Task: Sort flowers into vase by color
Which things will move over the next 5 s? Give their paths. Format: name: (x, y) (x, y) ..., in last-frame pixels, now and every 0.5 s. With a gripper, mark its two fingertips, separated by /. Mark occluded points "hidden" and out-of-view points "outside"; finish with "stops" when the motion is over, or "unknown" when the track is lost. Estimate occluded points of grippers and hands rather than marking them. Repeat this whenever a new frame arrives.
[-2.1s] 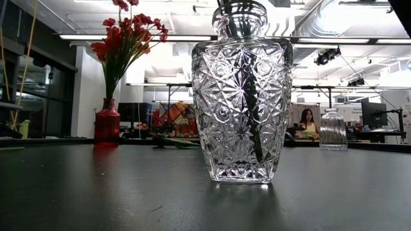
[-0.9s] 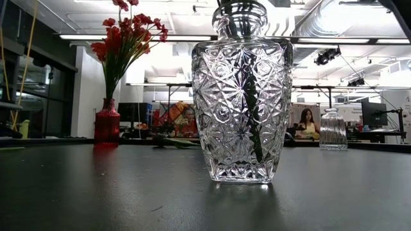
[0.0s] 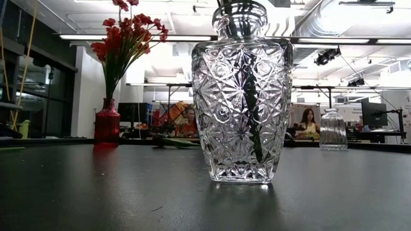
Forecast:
large cut-glass vase: (242, 93) (242, 93) (242, 93) (242, 93) (245, 93) (249, 93) (253, 92) (260, 93) (267, 94) stops
pale purple flower bunch: hidden hidden hidden hidden hidden hidden (243, 3) (249, 8) (254, 13) (255, 17) (256, 19)

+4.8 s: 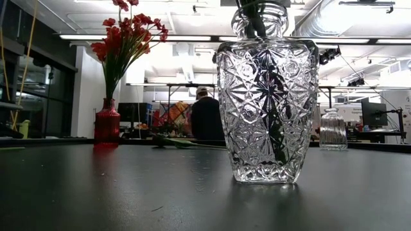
single flower with leafy stem: (187, 143) (187, 143) (187, 143) (187, 143) (187, 143) (199, 127) (239, 62) (283, 59) (318, 59) (320, 71) (322, 84)
right gripper: outside outside (209, 95)/(226, 103) (202, 120)/(218, 125) (196, 146)/(207, 148) (219, 131)/(223, 131) (252, 66)/(256, 67) (285, 60)/(288, 62) (312, 57)/(315, 60) (313, 67)/(316, 70) (315, 77)/(317, 81)

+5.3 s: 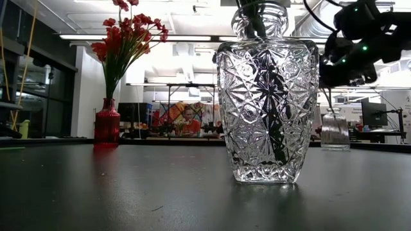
right gripper: (315, 83)/(318, 87) (322, 79)/(330, 83) (326, 77)/(336, 80) outside outside outside outside outside outside outside outside

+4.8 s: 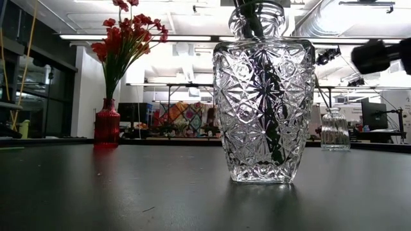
single flower with leafy stem: hidden hidden hidden hidden hidden hidden (366, 76) (270, 36) (294, 13) (318, 31) (320, 56)
right gripper: outside outside outside outside outside outside (370, 88)/(376, 90) (272, 42)/(275, 45) (290, 22)/(293, 25) (312, 26)/(315, 29) (311, 41)/(313, 44)

